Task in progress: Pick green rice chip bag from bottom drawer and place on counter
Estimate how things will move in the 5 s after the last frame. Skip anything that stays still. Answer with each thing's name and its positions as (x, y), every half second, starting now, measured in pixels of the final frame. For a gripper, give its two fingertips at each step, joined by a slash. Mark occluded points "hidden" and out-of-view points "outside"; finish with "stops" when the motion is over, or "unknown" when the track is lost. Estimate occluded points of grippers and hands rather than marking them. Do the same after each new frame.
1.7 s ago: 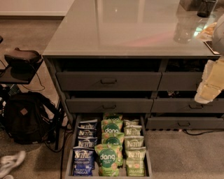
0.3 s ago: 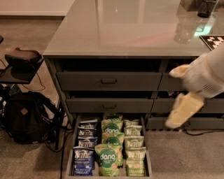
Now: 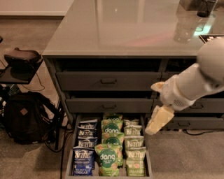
robot gripper: (148, 132)/(152, 87) (132, 140)/(137, 99) (127, 147)/(134, 110) (129, 149)/(137, 114) (126, 153)/(135, 122) (120, 159)/(130, 132) (112, 168)/(123, 142) (106, 173)/(118, 148) (102, 171)/(115, 148) (102, 168)/(114, 147) (107, 162)/(118, 144)

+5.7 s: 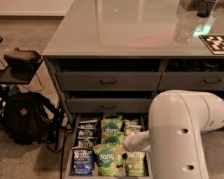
robot gripper: (114, 154)/(123, 141) (113, 157)/(124, 139) (112, 159)/(124, 139) (109, 163)/(120, 143) (105, 165)/(117, 145) (105, 164)/(117, 145) (104, 165)/(116, 147) (103, 167)/(115, 149) (103, 167)/(114, 150) (104, 164)/(110, 155) (106, 162)/(110, 156)

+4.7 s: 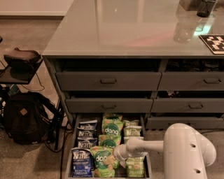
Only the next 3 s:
green rice chip bag: (103, 162) (105, 161) (106, 160) (108, 155) (113, 142) (113, 132) (114, 125)
gray drawer with chip bags: (109, 148) (109, 150) (109, 151) stops
robot gripper: (104, 163)/(109, 156) (107, 161)/(111, 156) (110, 160)/(113, 155) (113, 155)/(115, 151) (117, 142)/(119, 138) (118, 130)/(121, 127) (120, 123)/(123, 119)

